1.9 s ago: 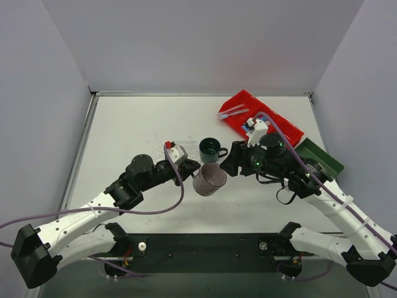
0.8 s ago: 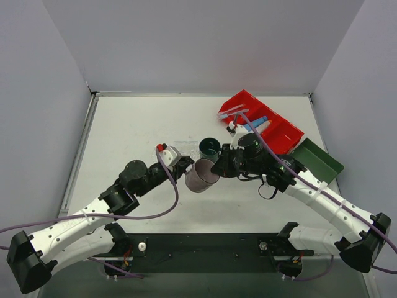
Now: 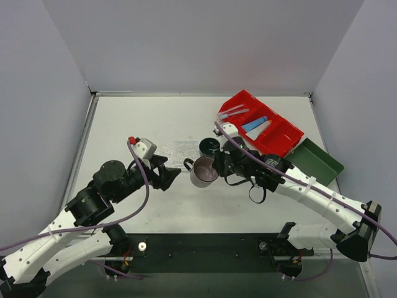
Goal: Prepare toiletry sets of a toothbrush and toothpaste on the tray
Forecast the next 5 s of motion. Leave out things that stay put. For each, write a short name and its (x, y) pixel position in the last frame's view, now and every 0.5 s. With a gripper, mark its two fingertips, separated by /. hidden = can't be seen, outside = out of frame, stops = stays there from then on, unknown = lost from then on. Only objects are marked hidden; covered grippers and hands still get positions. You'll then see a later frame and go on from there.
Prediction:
mauve mug: (203, 172) (189, 178) (185, 179) (180, 179) (174, 177) (162, 171) (156, 162) (156, 153) (159, 153) (161, 152) (162, 152)
robot's left gripper: (168, 158)/(181, 169) (172, 174)/(183, 176) (170, 178)/(180, 179) (172, 179)/(172, 179) (167, 178)/(167, 178) (151, 173)/(151, 173) (144, 165)/(144, 165) (145, 157)/(145, 157) (148, 156)/(148, 156) (150, 155)/(150, 155) (152, 153)/(152, 153)
robot's right gripper: (214, 165)/(216, 164) (198, 170)/(200, 169) (194, 170)/(196, 169) (190, 172)/(192, 171) (185, 172)/(190, 169) (187, 172)/(201, 166) (215, 168)/(229, 165) (230, 170)/(244, 168) stops

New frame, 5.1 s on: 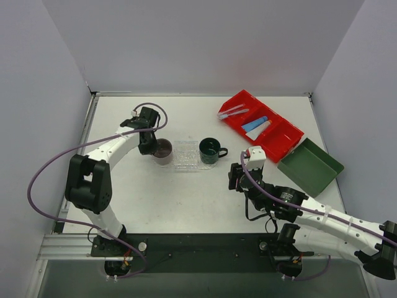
robot's left gripper: (152, 153)/(152, 153) (151, 152)/(151, 152) (152, 151)/(152, 151) (152, 152)/(152, 151) (151, 152)/(152, 152) (150, 151)/(153, 150) (149, 151)/(153, 150) (142, 143)/(147, 142) (148, 129)/(155, 129) (145, 126)/(158, 127) (137, 125)/(150, 124)
robot's right gripper: (230, 173)/(243, 171) (229, 174)/(243, 172) (229, 174)/(243, 172) (229, 174)/(243, 172) (229, 174)/(243, 172) (229, 174)/(243, 172) (229, 174)/(244, 171) (236, 172)/(252, 170) (250, 153)/(269, 150) (251, 140)/(264, 135) (244, 140)/(253, 132)

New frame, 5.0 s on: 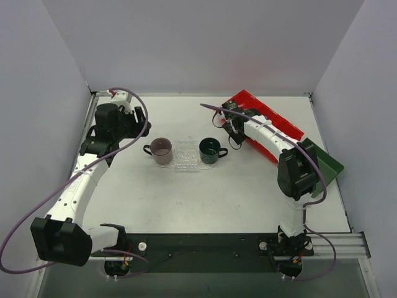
robot's left gripper: (137, 125)/(150, 124) (135, 125)/(148, 124) (134, 125)/(147, 124) (134, 124)/(147, 122) (134, 124)/(147, 122) (134, 124)/(147, 122) (134, 124)/(147, 122) (135, 125)/(147, 123) (135, 125)/(147, 123) (136, 124)/(147, 123) (167, 128)/(177, 133)
robot's right gripper: (244, 140)/(253, 132) (245, 138)/(251, 131) (246, 139)/(251, 132) (249, 139)/(253, 133) (251, 137)/(254, 131) (252, 135)/(254, 132) (254, 134)/(254, 133) (260, 123)/(260, 121) (266, 117)/(268, 116) (270, 115)/(271, 115) (262, 120)/(265, 119)

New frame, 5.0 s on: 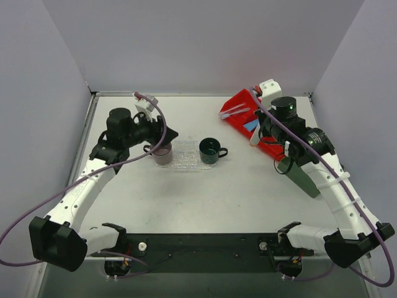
white toothpaste tube with orange cap: (256, 134) (235, 150) (219, 162) (214, 170) (214, 172) (214, 171) (216, 169) (218, 165) (210, 148) (200, 139) (190, 135)
robot's left gripper: (168, 128)/(178, 133) (201, 148)/(204, 159) (213, 161)/(213, 173) (219, 176)/(217, 181) (219, 177)/(218, 181) (219, 176)/(219, 179) (220, 173)/(218, 181) (201, 150)/(205, 162) (151, 125)/(166, 129) (147, 125)/(164, 128) (147, 125)/(163, 129)
robot's right gripper: (262, 120)/(264, 119) (237, 140)/(239, 139) (220, 149)/(221, 148) (215, 152)/(216, 151) (214, 153)/(216, 151) (212, 157)/(216, 153) (214, 155)/(215, 154) (217, 153)/(218, 152) (208, 141)/(210, 140) (198, 128)/(200, 127) (188, 127)/(190, 126)

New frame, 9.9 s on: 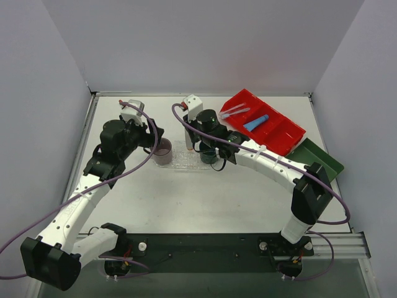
white toothpaste tube with orange cap: (189, 135) (188, 136) (188, 138) (189, 139) (190, 142) stops
robot's right gripper: (186, 127)/(188, 126) (186, 130)/(188, 129) (186, 131)/(188, 130) (186, 133)/(187, 132) (186, 135)/(188, 134) (187, 137)/(188, 136) (184, 137)/(190, 132) (182, 138)/(193, 129) (198, 129)/(212, 121) (243, 126)/(257, 121) (243, 135)/(251, 129)

